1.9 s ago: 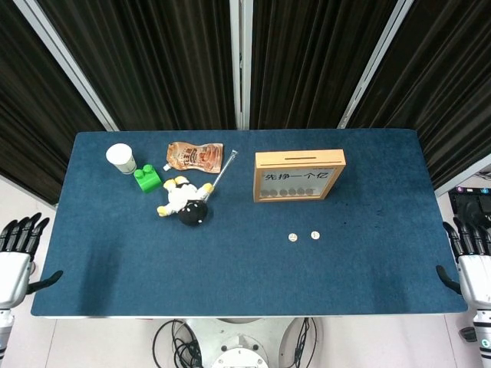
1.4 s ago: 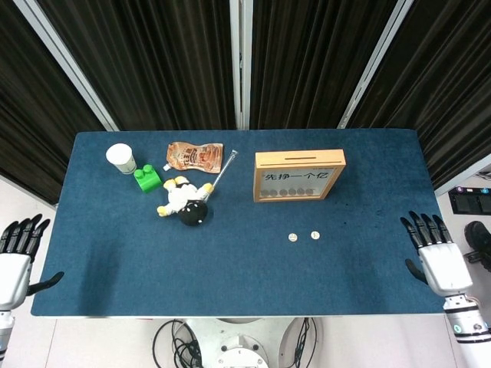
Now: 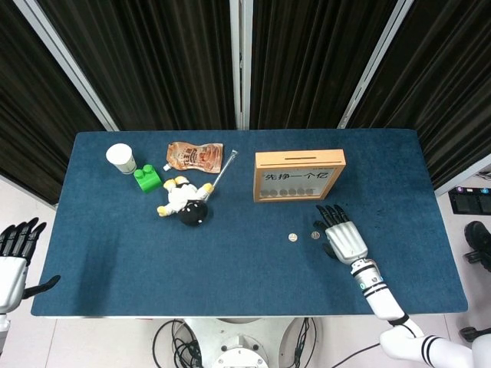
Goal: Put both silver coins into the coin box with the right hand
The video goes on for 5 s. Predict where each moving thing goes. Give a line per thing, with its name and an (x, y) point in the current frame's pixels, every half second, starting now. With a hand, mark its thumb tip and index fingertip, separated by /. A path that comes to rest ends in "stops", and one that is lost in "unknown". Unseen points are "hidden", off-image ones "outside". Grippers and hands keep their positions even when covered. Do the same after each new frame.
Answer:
right robot hand: (325, 244)/(315, 224) (322, 244)/(314, 227) (321, 243)/(313, 229) (321, 242)/(313, 230) (319, 239)/(314, 231) (318, 237)/(315, 232) (318, 240)/(314, 233) (318, 243)/(311, 233) (316, 244)/(309, 233) (314, 245)/(309, 237) (313, 245)/(310, 240)

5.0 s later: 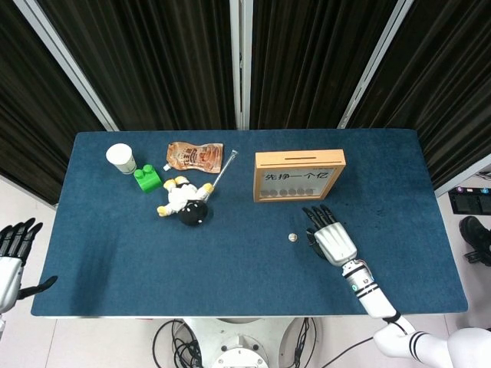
silver coin: (311, 243) (323, 237) (318, 199) (305, 163) (300, 157) (299, 159) hidden hidden hidden hidden hidden
right robot hand: (313, 245)/(310, 240) (325, 239)/(322, 235) (321, 202)/(319, 196) (308, 165)/(306, 159) (302, 159)/(300, 152) (300, 161)/(298, 153) (301, 160)/(296, 135) (294, 173)/(280, 138) (294, 199)/(274, 162) (322, 248)/(304, 219) (307, 247)/(294, 225)

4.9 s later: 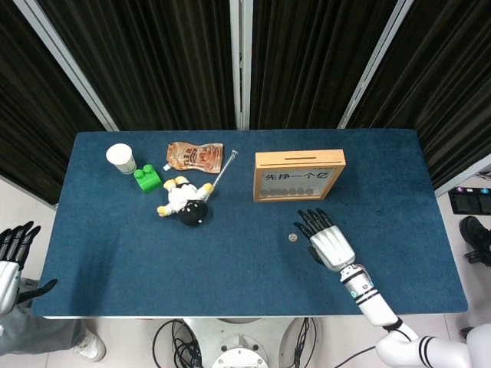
right robot hand: (310, 248)/(295, 223) (300, 245)/(291, 230) (298, 245)/(290, 232) (298, 245)/(290, 233) (298, 244)/(290, 233) (297, 243)/(291, 234) (296, 242)/(293, 236) (297, 243)/(294, 238) stops

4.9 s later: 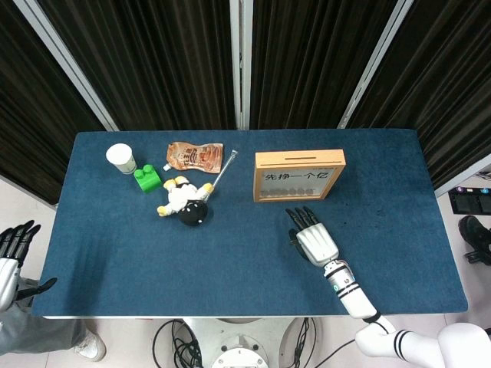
silver coin: (293, 243) (293, 245) (293, 244) (304, 225) (324, 175) (320, 147) hidden hidden hidden hidden hidden
right robot hand: (295, 245)/(292, 239) (295, 247)/(292, 241) (294, 246)/(291, 240) (306, 227)/(304, 221) (326, 179)/(324, 171) (319, 152)/(318, 144) (308, 157)/(305, 148) (305, 160)/(303, 151) stops

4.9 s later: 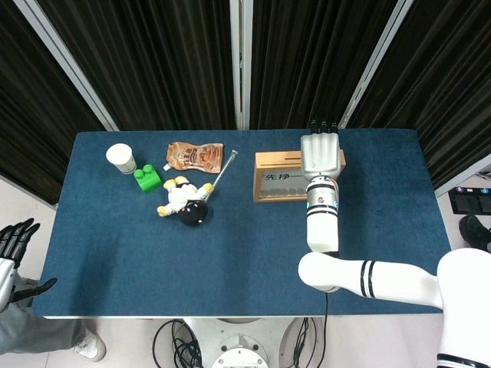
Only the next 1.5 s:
right robot hand: (305, 160)/(304, 153) (304, 161)/(302, 153) (303, 161)/(300, 136) (303, 161)/(298, 125)

